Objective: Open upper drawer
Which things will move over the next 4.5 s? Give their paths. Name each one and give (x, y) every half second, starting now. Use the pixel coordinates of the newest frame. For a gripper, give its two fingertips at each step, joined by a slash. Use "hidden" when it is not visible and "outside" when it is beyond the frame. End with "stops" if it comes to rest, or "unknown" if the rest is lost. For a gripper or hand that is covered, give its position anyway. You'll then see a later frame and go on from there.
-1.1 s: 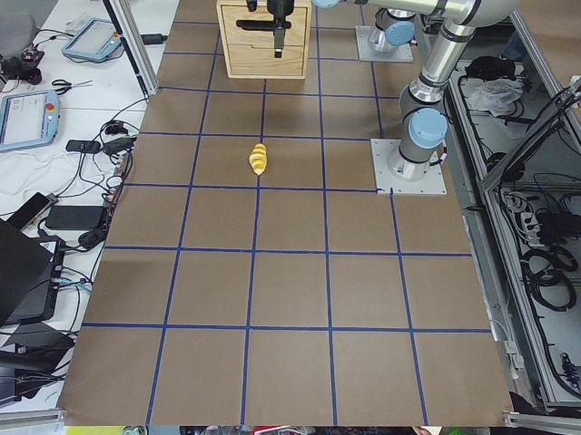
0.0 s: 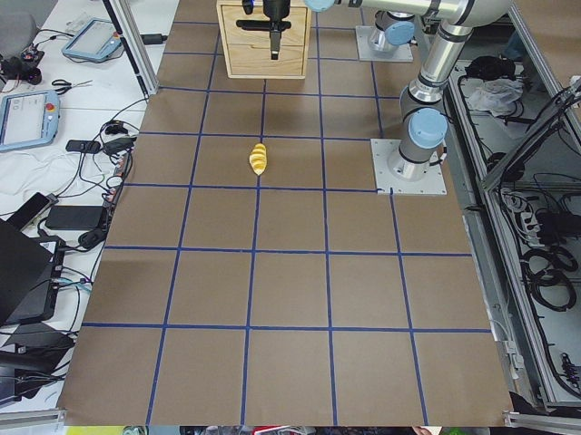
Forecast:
wooden upper drawer with black handle: (263, 24) (263, 24) (263, 24) (263, 24) (263, 27) (263, 35) (263, 42) (262, 49) stops
black robot gripper: (274, 59)/(274, 55) (266, 51)/(266, 48) (259, 45)/(259, 42) (258, 48)/(258, 45) (257, 54)/(257, 51) (258, 64)/(258, 61) (258, 74)/(258, 71) (258, 85)/(258, 82) (258, 87)/(258, 84) (264, 78)/(264, 74)

